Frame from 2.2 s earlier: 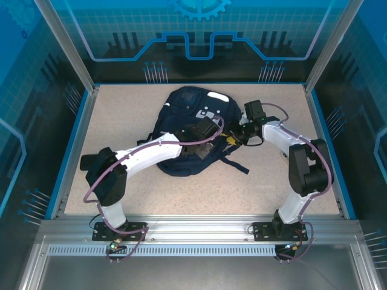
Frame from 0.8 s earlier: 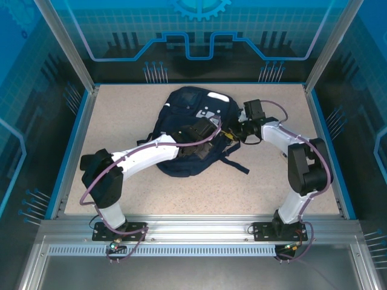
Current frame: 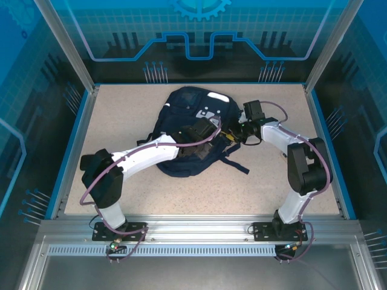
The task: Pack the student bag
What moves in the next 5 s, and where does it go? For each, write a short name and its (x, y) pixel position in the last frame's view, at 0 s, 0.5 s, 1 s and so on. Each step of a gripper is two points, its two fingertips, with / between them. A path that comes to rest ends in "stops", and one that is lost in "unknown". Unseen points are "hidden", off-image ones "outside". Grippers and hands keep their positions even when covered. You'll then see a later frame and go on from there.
robot's left gripper: (203, 144)/(203, 144) (203, 144)/(204, 145) (201, 146)/(202, 147) (201, 146)/(202, 147) (201, 146)/(202, 147) (201, 147)/(202, 148) (204, 147)/(204, 148) (203, 148)/(204, 148) (202, 146)/(203, 147) (201, 145)/(202, 146) (193, 144)/(203, 148)
robot's right gripper: (221, 131)/(226, 135) (217, 135)/(223, 139) (218, 139)/(221, 141) (217, 140)/(221, 141) (216, 143)/(218, 143) (213, 151)/(214, 151) (214, 152)/(218, 154) (219, 139)/(224, 145) (212, 134)/(217, 140) (212, 136)/(217, 142) (203, 137)/(206, 140)

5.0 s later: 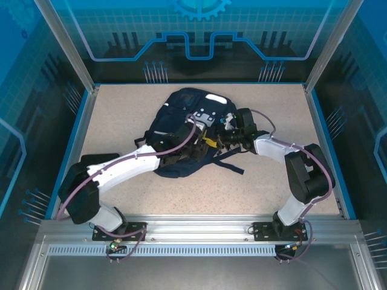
navy blue backpack: (190, 132) (185, 130) (184, 130) (183, 129) (184, 130) (185, 131) (189, 131) (194, 132) (203, 137) stops
robot's left gripper: (193, 144)/(203, 148) (185, 160)/(192, 159) (187, 156)/(192, 154) (186, 155)/(187, 154) (175, 158)/(176, 158) (193, 160)/(194, 160) (194, 160)/(195, 160) (184, 160)/(185, 160) (218, 164)/(218, 164) (224, 165)/(225, 165) (213, 164)/(213, 165)
robot's right gripper: (203, 137)/(205, 140) (196, 138)/(198, 141) (194, 139)/(196, 141) (195, 139)/(196, 142) (198, 138)/(201, 141) (198, 146)/(205, 155) (203, 149)/(204, 150) (218, 141)/(221, 144) (229, 139)/(239, 150) (227, 147)/(233, 156) (230, 151)/(231, 153)

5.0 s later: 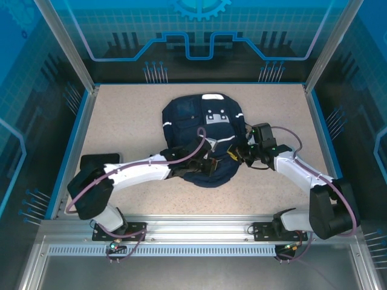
robot's left gripper: (213, 164)/(214, 165) (184, 161)/(184, 161) (194, 154)/(194, 154) (194, 163)/(201, 164) (203, 166)/(209, 166) (208, 170)/(214, 171) (209, 170)/(215, 170) (212, 167)/(218, 166) (214, 163)/(219, 162) (215, 162)/(220, 161) (211, 162)/(212, 162)
robot's right gripper: (229, 151)/(230, 153) (234, 146)/(237, 150) (229, 147)/(239, 156) (218, 153)/(228, 159) (222, 148)/(228, 154) (221, 148)/(227, 155) (223, 149)/(223, 149) (221, 143)/(221, 143) stops

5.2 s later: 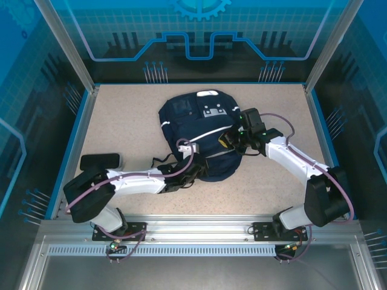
robot's left gripper: (203, 163)/(204, 163) (177, 159)/(178, 159) (197, 165)/(206, 164) (199, 160)/(205, 157) (202, 158)/(202, 158) (190, 160)/(190, 160) (174, 156)/(175, 156) (183, 162)/(191, 162) (189, 164)/(194, 163) (192, 161)/(195, 161) (185, 159)/(185, 159)
robot's right gripper: (221, 141)/(221, 141) (225, 141)/(225, 141) (220, 135)/(220, 135) (217, 134)/(217, 134) (217, 132)/(217, 132) (220, 135)/(220, 135) (222, 135)/(222, 135) stops

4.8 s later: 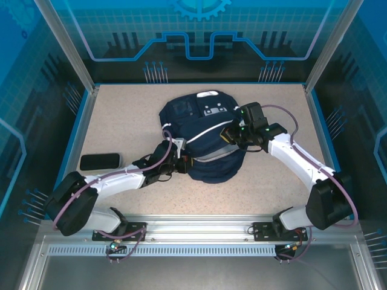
black and grey pencil case: (101, 163) (101, 163) (101, 163) (101, 163) (101, 163) (119, 161) (129, 161) (131, 161) (129, 160) (129, 161) (135, 156)
robot's left gripper: (190, 161)/(191, 161) (177, 150)/(178, 150) (155, 147)/(161, 145) (127, 152)/(146, 143) (102, 156)/(118, 142) (123, 155)/(137, 145) (124, 163)/(142, 151) (121, 171)/(138, 157) (119, 167)/(132, 150) (120, 171)/(129, 153) (126, 162)/(132, 150)
robot's right gripper: (223, 135)/(223, 135) (222, 136)/(222, 136) (221, 135)/(236, 141) (240, 138)/(261, 142) (217, 137)/(238, 137) (214, 138)/(234, 139) (211, 138)/(232, 138) (209, 139)/(229, 139) (207, 141)/(227, 141) (205, 141)/(226, 141) (201, 142)/(220, 141)

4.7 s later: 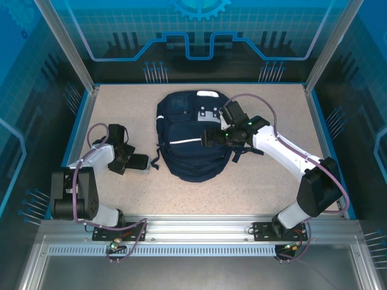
black and grey pencil case: (129, 162) (140, 152) (152, 148) (181, 142) (221, 134) (245, 130) (244, 132) (241, 136) (224, 141) (216, 127) (217, 126)
robot's left gripper: (122, 169)/(129, 154) (132, 154)/(138, 143) (151, 149)/(157, 139) (150, 149)/(162, 133) (179, 142)/(198, 147) (193, 142)/(204, 154) (198, 145)/(202, 151) (200, 132)/(201, 133) (203, 119)/(203, 119) (205, 120)/(206, 121) (210, 120)/(211, 121)
robot's right gripper: (205, 141)/(226, 141) (185, 147)/(203, 146) (161, 156)/(174, 156) (184, 147)/(190, 147) (238, 133)/(243, 135) (245, 138)/(250, 141) (244, 139)/(249, 142) (245, 144)/(250, 148) (228, 149)/(233, 153) (217, 129)/(222, 134) (223, 125)/(231, 133)

